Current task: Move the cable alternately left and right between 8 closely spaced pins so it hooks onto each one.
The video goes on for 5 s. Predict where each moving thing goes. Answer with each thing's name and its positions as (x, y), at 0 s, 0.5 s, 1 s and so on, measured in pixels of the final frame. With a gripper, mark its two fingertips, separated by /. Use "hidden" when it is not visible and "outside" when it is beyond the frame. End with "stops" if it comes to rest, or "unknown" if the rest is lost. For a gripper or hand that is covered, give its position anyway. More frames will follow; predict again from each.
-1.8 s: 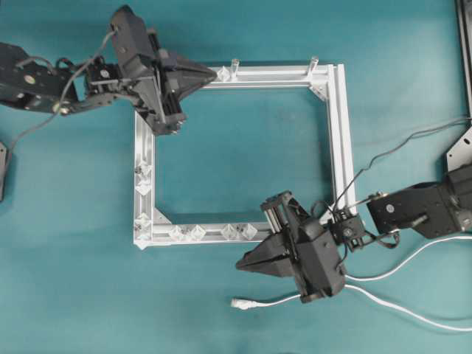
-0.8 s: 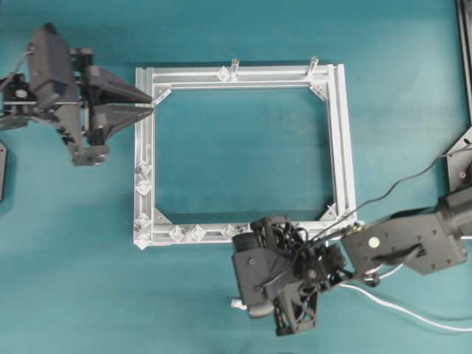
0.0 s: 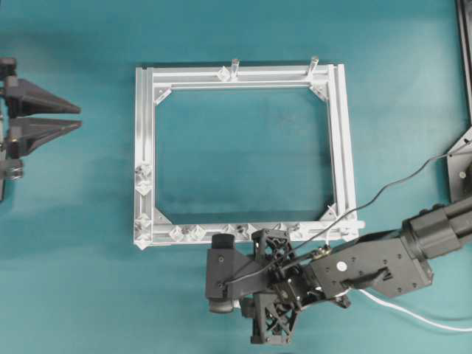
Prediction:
white cable: (382, 288) (382, 288) (382, 288) (382, 288) (382, 288) (382, 288) (385, 288) (391, 291) (397, 291) (402, 288) (403, 285)
left gripper: (80, 110)/(82, 124) (71, 119)/(72, 133) (62, 127)/(62, 141) (62, 130)/(62, 143) (63, 132)/(63, 145) (60, 134)/(60, 147) (49, 131)/(50, 145) (49, 131)/(49, 145) (49, 131)/(49, 145) (49, 130)/(49, 143) (49, 127)/(49, 140)
right gripper: (254, 282)/(254, 297) (255, 288)/(255, 303) (256, 295)/(256, 310) (255, 298)/(255, 308) (255, 300)/(255, 307) (257, 299)/(257, 304) (269, 290)/(267, 294) (288, 289)/(284, 293) (313, 278)/(309, 281) (336, 259)/(331, 260) (337, 242)/(331, 243)

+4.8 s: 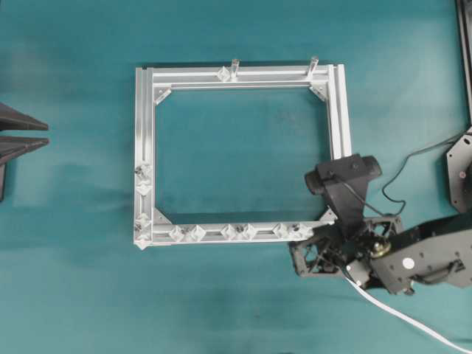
white cable: (403, 286) (403, 283) (402, 280) (398, 275) (393, 271) (389, 270) (385, 272) stops
right gripper: (339, 246)/(333, 248) (334, 235)/(329, 237) (332, 224)/(327, 225) (328, 197)/(323, 198) (312, 179)/(307, 181) (296, 179)/(290, 180) (279, 186)/(274, 187) (270, 201)/(265, 202) (274, 224)/(269, 225) (279, 238)/(274, 239) (280, 244)/(275, 245)

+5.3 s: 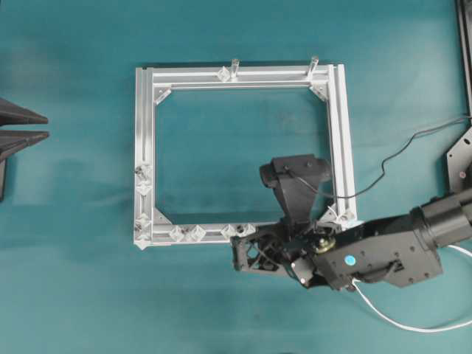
white cable: (383, 275) (383, 275) (381, 274) (377, 272) (373, 269) (371, 268) (371, 268) (371, 267) (369, 266) (365, 262) (359, 260)
right gripper: (281, 247)/(276, 249) (279, 266)/(274, 268) (269, 279)/(264, 281) (248, 271)/(243, 272) (230, 259)/(225, 261) (227, 239)/(222, 240) (227, 235)/(222, 236) (227, 231)/(221, 232) (224, 214)/(218, 215) (215, 193)/(210, 195) (200, 187)/(195, 189)

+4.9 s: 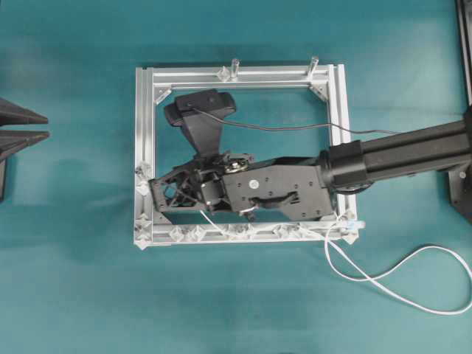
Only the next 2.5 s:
white cable: (361, 260) (353, 259) (353, 262) (353, 265) (351, 266) (349, 266)
right gripper: (205, 187)/(200, 189) (185, 188)/(180, 189) (182, 201)/(177, 202) (182, 218)/(177, 220) (181, 228)/(176, 229) (180, 237)/(174, 239)

